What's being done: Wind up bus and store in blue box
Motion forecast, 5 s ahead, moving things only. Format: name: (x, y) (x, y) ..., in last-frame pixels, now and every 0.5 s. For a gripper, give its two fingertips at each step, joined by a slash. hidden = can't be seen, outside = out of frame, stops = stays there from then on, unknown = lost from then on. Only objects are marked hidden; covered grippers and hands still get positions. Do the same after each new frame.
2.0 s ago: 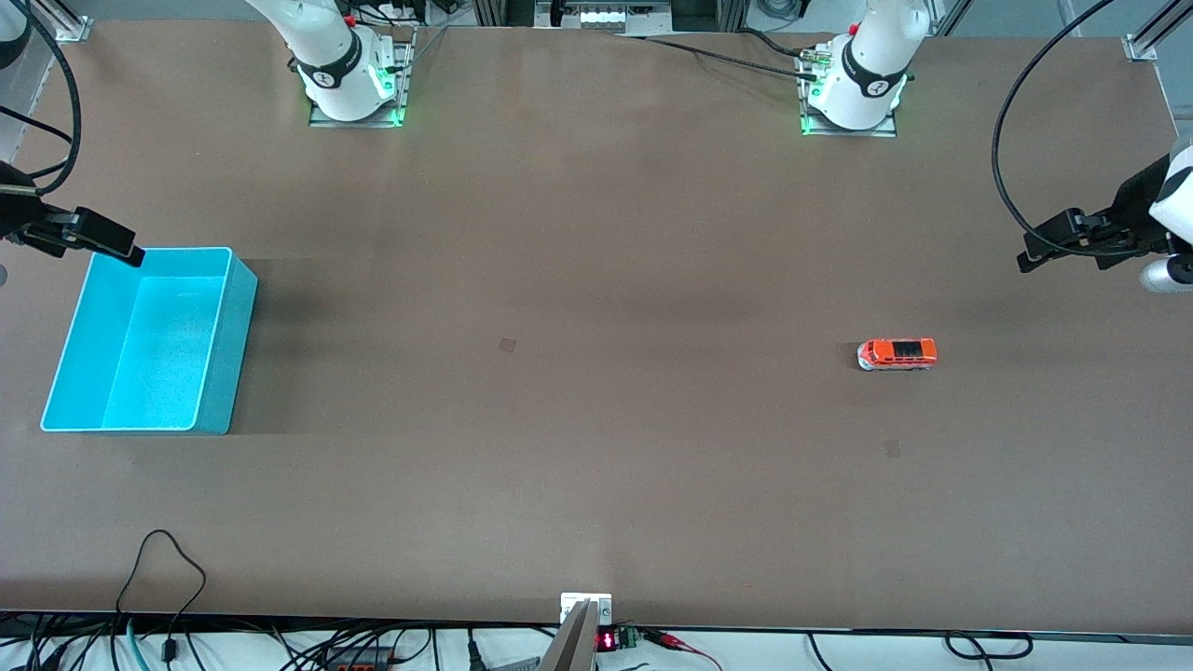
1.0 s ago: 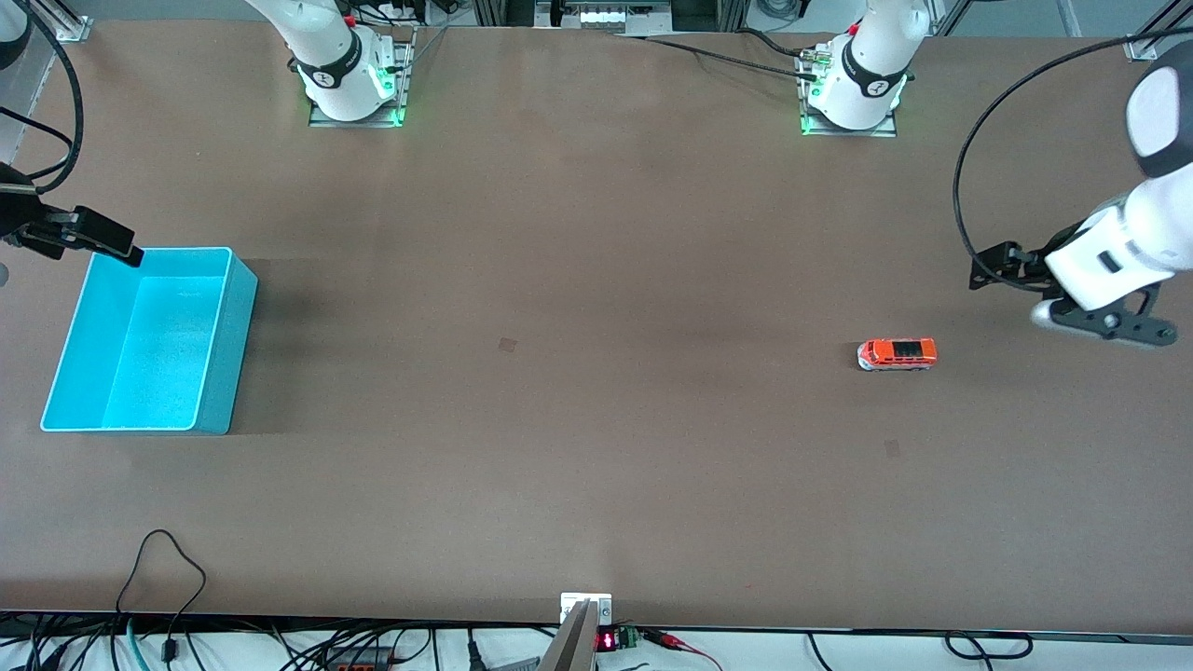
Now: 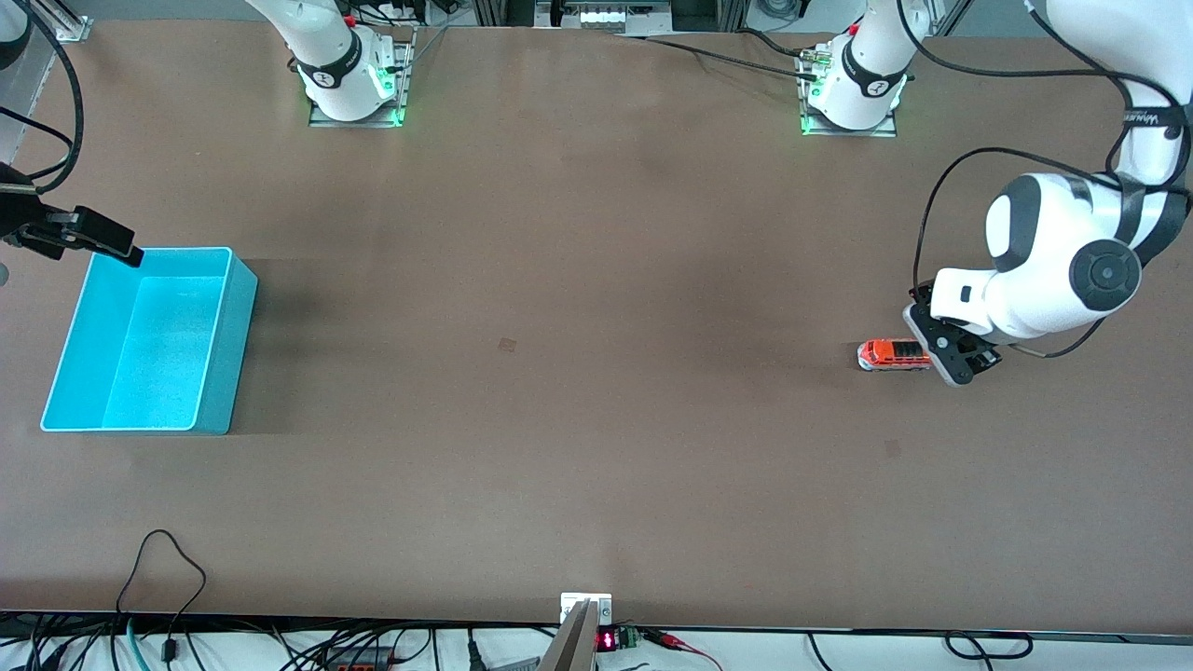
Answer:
orange toy bus: (897, 354) (897, 354) (897, 354) (897, 354) (898, 356) (904, 356) (919, 356) (953, 358) (998, 358) (987, 354) (907, 354)
robot's left gripper: (912, 312)/(942, 358) (907, 329)/(922, 377) (899, 333)/(910, 380) (898, 334)/(906, 376) (897, 343)/(902, 370) (896, 344)/(901, 370) (907, 344)/(911, 369) (953, 346)/(957, 372) (999, 347)/(1004, 372) (998, 324)/(1002, 371) (1006, 323)/(1006, 375)

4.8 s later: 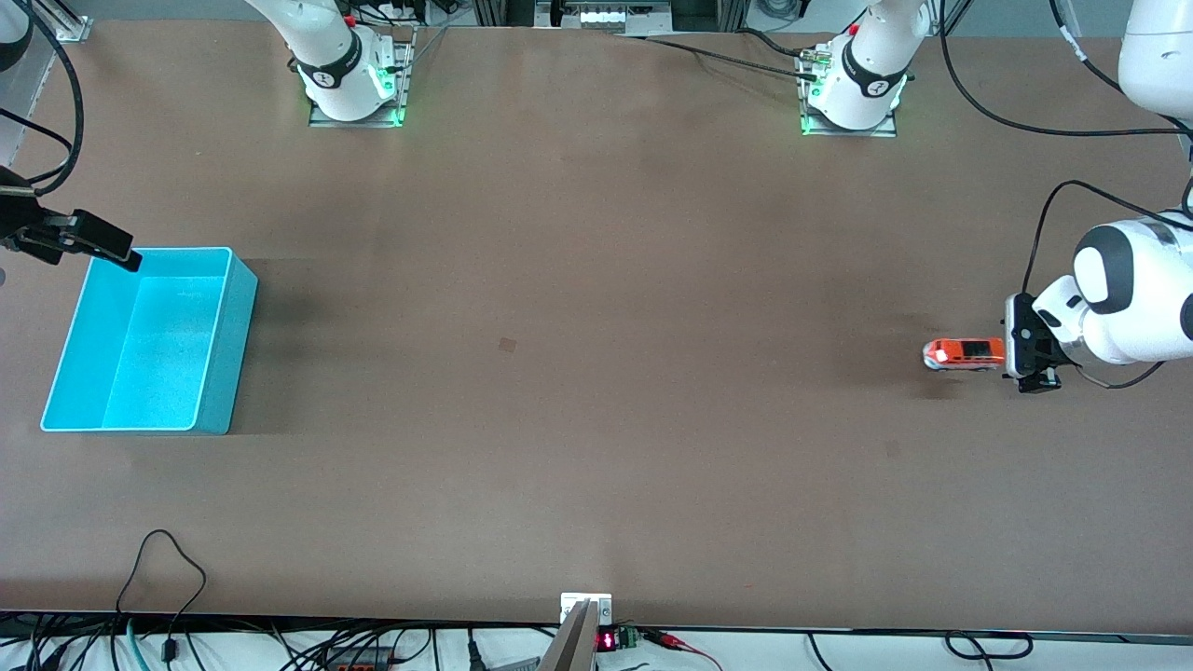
orange toy bus: (964, 354) (847, 354) (648, 354) (476, 355) (310, 356) (280, 356) stops
robot's left gripper: (1004, 325)/(1005, 374) (991, 323)/(989, 375) (932, 327)/(940, 381) (922, 354)/(958, 406) (956, 379)/(1019, 412) (1020, 357)/(1093, 361) (1046, 318)/(1120, 315) (1039, 317)/(1111, 314) (1034, 304)/(1107, 302) (1023, 297)/(1095, 295) (1031, 271)/(1104, 269)
robot's right gripper: (62, 257)/(134, 264) (62, 259)/(133, 265) (63, 260)/(134, 266) (67, 262)/(138, 269) (90, 273)/(158, 278) (129, 290)/(193, 293) (179, 311)/(235, 292) (237, 336)/(273, 295) (261, 351)/(280, 305) (263, 366)/(280, 319) (275, 375)/(291, 330)

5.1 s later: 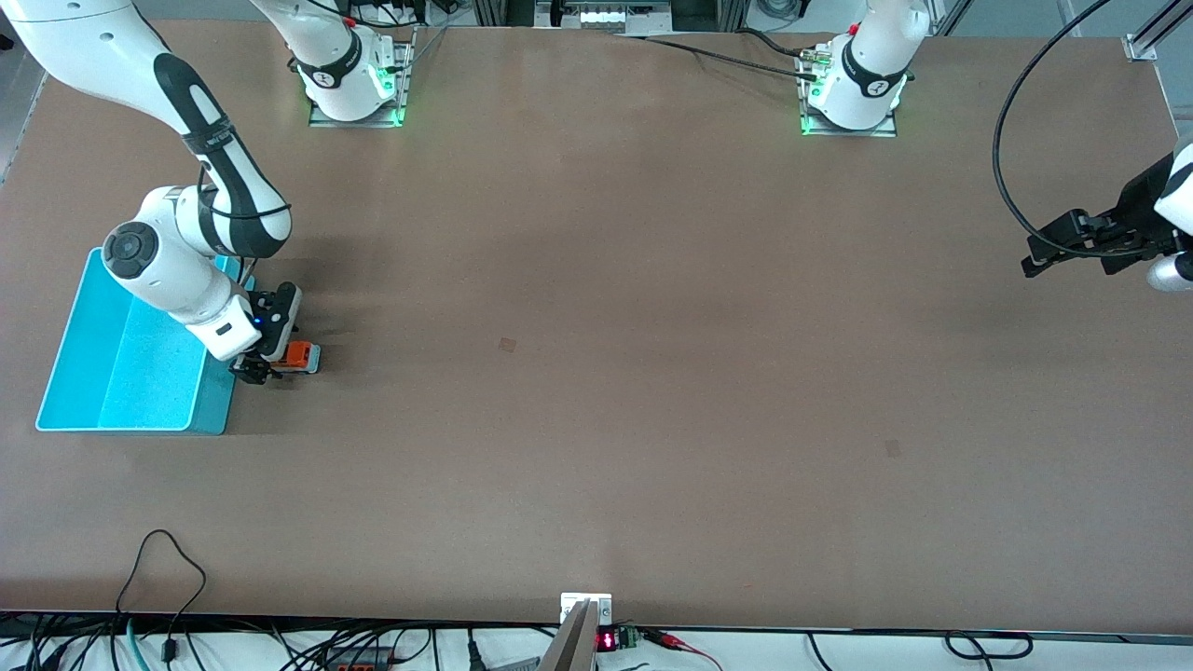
orange toy bus: (280, 356) (280, 360) (262, 345) (214, 327) (145, 311) (159, 313) stops
robot's left gripper: (1029, 270)/(1101, 268) (1025, 268)/(1098, 266) (1026, 268)/(1098, 266) (1016, 267)/(1089, 266) (996, 262)/(1070, 265) (996, 262)/(1069, 265) (995, 262)/(1069, 265) (995, 263)/(1069, 265) (997, 264)/(1071, 267) (1003, 266)/(1077, 268) (1012, 265)/(1085, 266)
robot's right gripper: (276, 375)/(291, 333) (281, 371)/(289, 346) (277, 372)/(299, 352) (197, 334)/(228, 329) (126, 319)/(156, 321) (143, 320)/(171, 323) (147, 323)/(173, 326) (143, 323)/(175, 326) (105, 326)/(157, 330) (43, 297)/(107, 300) (72, 266)/(142, 265)

